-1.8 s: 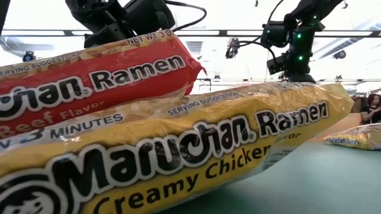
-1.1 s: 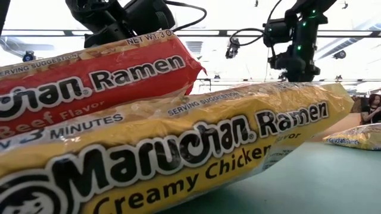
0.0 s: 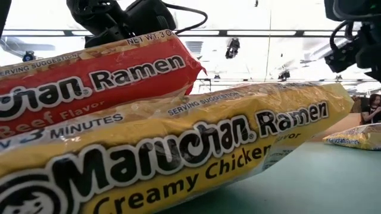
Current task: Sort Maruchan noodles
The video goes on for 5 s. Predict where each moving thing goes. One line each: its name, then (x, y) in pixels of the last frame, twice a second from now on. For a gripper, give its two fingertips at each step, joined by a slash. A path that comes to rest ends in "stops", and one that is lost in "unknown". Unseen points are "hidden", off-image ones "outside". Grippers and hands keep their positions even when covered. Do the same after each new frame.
yellow ramen packet: (362, 137) (363, 137) (339, 136) (335, 136) (325, 136) (310, 136) (303, 136) (298, 135) (287, 135) (278, 134) hidden
robot's left gripper: (185, 114)/(189, 115) (185, 115)/(189, 115) (191, 113)/(195, 112) (199, 107)/(203, 103) (211, 96)/(217, 89) (227, 110)/(234, 100) (234, 112)/(240, 101) (234, 112)/(239, 100) (233, 120)/(240, 104) (228, 128)/(237, 112) (240, 136)/(250, 121)
robot's right gripper: outside outside (295, 105)/(296, 107) (369, 117)/(369, 119) (349, 129)/(349, 128) (326, 142)/(327, 143) (324, 141)/(324, 141) (321, 139)/(321, 139) (308, 136)/(308, 136) (300, 133)/(301, 133) (295, 154)/(296, 154)

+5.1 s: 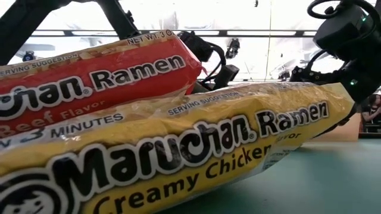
robot's left gripper: (242, 137)/(252, 121) (250, 125)/(257, 111) (244, 113)/(245, 112) (224, 86)/(224, 86) (178, 71)/(178, 71) (118, 71)/(118, 71) (108, 88)/(108, 88) (88, 94)/(90, 96) (117, 85)/(123, 86) (168, 82)/(173, 79) (182, 70)/(186, 64)
robot's right gripper: (296, 159)/(297, 158) (288, 151)/(289, 150) (300, 128)/(299, 131) (307, 131)/(306, 135) (304, 139)/(304, 142) (297, 136)/(299, 138) (296, 135)/(298, 138) (298, 136)/(301, 139) (325, 97)/(323, 112) outside outside

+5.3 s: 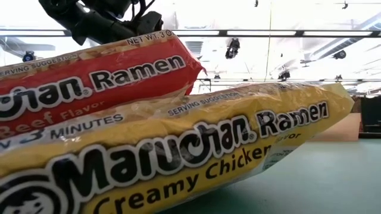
orange ramen packet: hidden (356, 134) (341, 145) stops
robot's left gripper: (182, 69)/(186, 62) (184, 66)/(187, 58) (184, 66)/(187, 58) (185, 84)/(188, 76) (182, 87)/(185, 76) (182, 103)/(187, 92) (206, 118)/(210, 106) (223, 111)/(228, 98) (241, 126)/(249, 109) (240, 124)/(246, 111) (236, 110)/(240, 101)
robot's right gripper: outside outside (282, 98)/(286, 97) (298, 117)/(300, 116) (273, 125)/(275, 124) (251, 113)/(253, 113) (280, 131)/(282, 131) (287, 148)/(289, 146) (288, 150)/(289, 147) (288, 146)/(288, 143) (307, 114)/(307, 114)

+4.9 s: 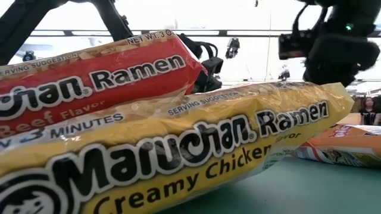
orange ramen packet: (341, 145) (341, 145) (341, 145) (341, 145) (341, 145) (341, 145) (340, 145) (328, 144) (285, 140) (282, 140) (263, 139)
red ramen packet: hidden (208, 94) (140, 82) (68, 69) (9, 62) hidden hidden hidden hidden hidden hidden
robot's left gripper: (237, 118)/(241, 108) (209, 92)/(211, 84) (105, 48)/(104, 36) outside outside (38, 68)/(32, 63) (149, 39)/(150, 28) (193, 66)/(196, 58) (207, 99)/(211, 94) (217, 123)/(222, 121) (217, 149)/(223, 149)
robot's right gripper: (305, 118)/(304, 117) (314, 120)/(313, 119) (311, 124)/(311, 122) (303, 121)/(304, 119) (312, 124)/(313, 123) (355, 99)/(350, 110) outside outside (285, 130)/(286, 132) (297, 124)/(298, 128) (292, 115)/(293, 119)

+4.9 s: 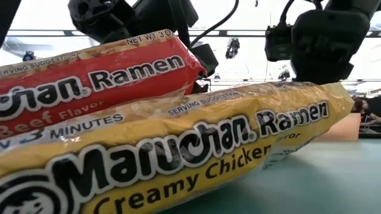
red beef ramen packet: (92, 88) (90, 88) (73, 100) stops
robot's left gripper: (218, 147)/(224, 147) (213, 152)/(218, 154) (213, 152)/(218, 154) (219, 146)/(225, 147) (219, 149)/(225, 151) (214, 157)/(219, 160) (210, 161)/(213, 164) (211, 161)/(213, 163) (213, 158)/(215, 160) (215, 137)/(217, 138) (198, 107)/(202, 106)
robot's right gripper: (288, 117)/(289, 121) (291, 113)/(298, 121) (264, 108)/(275, 130) (261, 105)/(273, 128) (250, 120)/(263, 141) (260, 109)/(273, 128) (253, 123)/(266, 135) (239, 126)/(250, 141) (234, 116)/(243, 135) (237, 122)/(242, 134) (235, 121)/(240, 132)

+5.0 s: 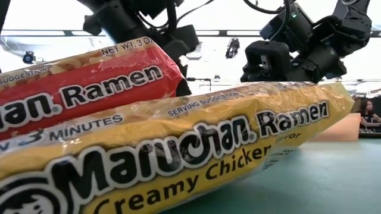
robot's left gripper: (198, 107)/(202, 106) (184, 87)/(190, 88) (182, 100)/(187, 101) (185, 111)/(189, 110) (188, 137)/(191, 136) (196, 147)/(198, 147) (201, 144)/(204, 144) (205, 140)/(207, 140) (192, 112)/(194, 112) (169, 79)/(171, 80) (163, 79)/(166, 80)
robot's right gripper: (235, 121)/(240, 132) (221, 113)/(225, 122) (220, 117)/(224, 127) (223, 134)/(228, 143) (223, 133)/(228, 142) (226, 121)/(231, 138) (218, 121)/(225, 139) (218, 127)/(222, 136) (219, 130)/(220, 134) (209, 126)/(211, 129) (206, 100)/(208, 102)

